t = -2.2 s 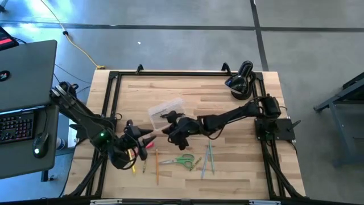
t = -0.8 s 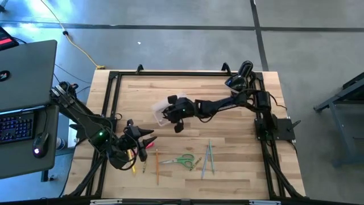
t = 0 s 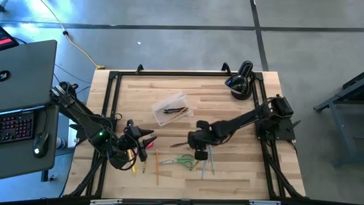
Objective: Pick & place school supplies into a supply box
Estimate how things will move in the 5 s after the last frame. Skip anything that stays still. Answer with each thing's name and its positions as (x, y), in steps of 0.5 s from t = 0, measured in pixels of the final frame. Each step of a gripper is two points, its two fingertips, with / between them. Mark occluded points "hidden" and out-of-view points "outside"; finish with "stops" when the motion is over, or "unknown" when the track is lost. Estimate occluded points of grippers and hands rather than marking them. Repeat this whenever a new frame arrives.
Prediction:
robot's left gripper: (154, 131)/(157, 138) (154, 132)/(157, 138) (154, 144)/(156, 150) (150, 157)/(150, 163) stops
robot's right gripper: (195, 144)/(195, 140) (212, 160)/(213, 157) (219, 170)/(220, 167) (217, 184)/(219, 182) (220, 183)/(222, 181) (216, 174)/(219, 173) (213, 175)/(216, 174) (213, 176)/(216, 175) (212, 174)/(215, 173) (207, 175)/(209, 174) (207, 173)/(209, 171)

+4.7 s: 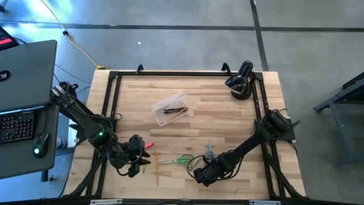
teal pen: (210, 157) (209, 156) (209, 155) (208, 155) (208, 155) (204, 145) (192, 131) (184, 119) (180, 112) (178, 110) (175, 109)
robot's right gripper: (206, 174)/(208, 173) (208, 173)/(211, 172) (209, 171)/(211, 170) (210, 170)/(211, 170) (213, 168)/(213, 168) (210, 159)/(210, 159) (207, 136)/(207, 136) (201, 119)/(201, 119) (197, 113)/(197, 113) (189, 108)/(189, 108) (185, 105)/(185, 105)

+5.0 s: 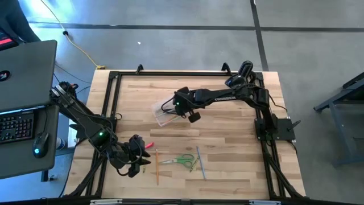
clear plastic supply box: (171, 109) (171, 109) (171, 109) (171, 111) (171, 112) (171, 112) (171, 111) (171, 110) (176, 116) (181, 122) (181, 127)
orange pencil: (176, 116) (176, 116) (176, 116) (175, 118) (175, 120) hidden hidden hidden hidden hidden (181, 132)
teal pen: (175, 109) (175, 109) (175, 109) (174, 111) (173, 112) (172, 111) (172, 110) (172, 110) (177, 116) (182, 121) (181, 126)
black pen: (175, 110) (175, 110) (175, 110) (175, 112) (175, 114) (175, 114) (175, 113) (175, 113) (180, 119) (186, 126) (187, 130)
robot's right gripper: (185, 105)/(185, 105) (185, 105)/(185, 105) (189, 105)/(188, 102) (184, 107)/(183, 104) (187, 114)/(187, 111) (188, 117)/(188, 115) (186, 118)/(186, 115) (187, 117)/(187, 115) (191, 119)/(191, 119) (196, 131)/(196, 131) (196, 136)/(196, 136)

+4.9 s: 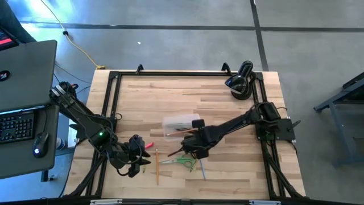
robot's left gripper: (150, 157)/(150, 163) (150, 157)/(150, 163) (150, 157)/(150, 163) (150, 157)/(150, 163) (152, 153)/(153, 159) (156, 141)/(157, 149) (156, 148)/(157, 154) (156, 148)/(157, 155) (154, 159)/(154, 166) (159, 139)/(161, 145) (151, 144)/(153, 150)
robot's right gripper: (196, 136)/(196, 136) (195, 139)/(195, 137) (197, 140)/(197, 137) (210, 146)/(210, 143) (213, 151)/(213, 148) (222, 149)/(222, 146) (238, 143)/(238, 140) (227, 140)/(227, 138) stops

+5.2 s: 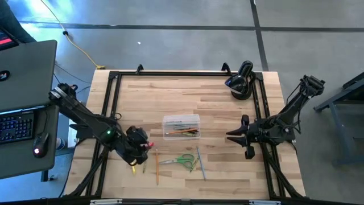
clear plastic supply box: (181, 127) (181, 127) (181, 127) (181, 127) (181, 127) (182, 126) (183, 125) (185, 122) stops
orange pencil: (181, 132) (181, 132) (181, 132) (181, 132) (181, 132) (182, 131) (183, 130) (185, 127) stops
teal pen: (181, 126) (181, 126) (181, 126) (181, 126) (181, 126) (182, 125) (183, 124) (185, 121) stops
pink highlighter: (145, 147) (145, 147) (146, 146) (150, 143) (154, 143) (161, 143) (168, 138) (175, 129) (178, 127) stops
robot's left gripper: (148, 142)/(151, 148) (145, 141)/(148, 146) (147, 141)/(150, 146) (152, 137)/(155, 141) (156, 139)/(156, 140) (162, 142)/(163, 143) (174, 131)/(175, 133) (178, 123)/(180, 126) (179, 121)/(183, 123) (182, 120)/(186, 122) (181, 119)/(186, 121)
robot's right gripper: (227, 138)/(227, 135) (227, 138)/(226, 135) (227, 135)/(227, 132) (227, 135)/(227, 132) (227, 135)/(227, 132) (227, 135)/(227, 132) (227, 136)/(227, 133) (227, 136)/(226, 133) (227, 136)/(226, 133) (227, 139)/(226, 136) (211, 146)/(211, 143)

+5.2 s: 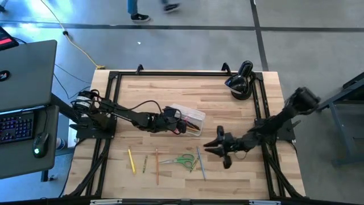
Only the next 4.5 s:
pink highlighter: (181, 127) (181, 127) (181, 127) (181, 127) (181, 127) (181, 127) hidden (188, 130) (188, 129) (192, 124)
robot's left gripper: (181, 118)/(186, 120) (182, 120)/(187, 121) (182, 120)/(187, 122) (182, 120)/(187, 121) (183, 121)/(187, 122) (183, 121)/(188, 122) (184, 123)/(188, 123) (184, 126)/(189, 127) (175, 128)/(178, 132) (170, 131)/(173, 136)
robot's right gripper: (204, 150)/(204, 147) (184, 151)/(184, 148) (176, 143)/(176, 141) (175, 137)/(175, 135) (176, 134)/(176, 132) (176, 137)/(176, 136) (183, 132)/(183, 132) (185, 133)/(185, 133) (183, 129)/(183, 129) (180, 123)/(180, 122)

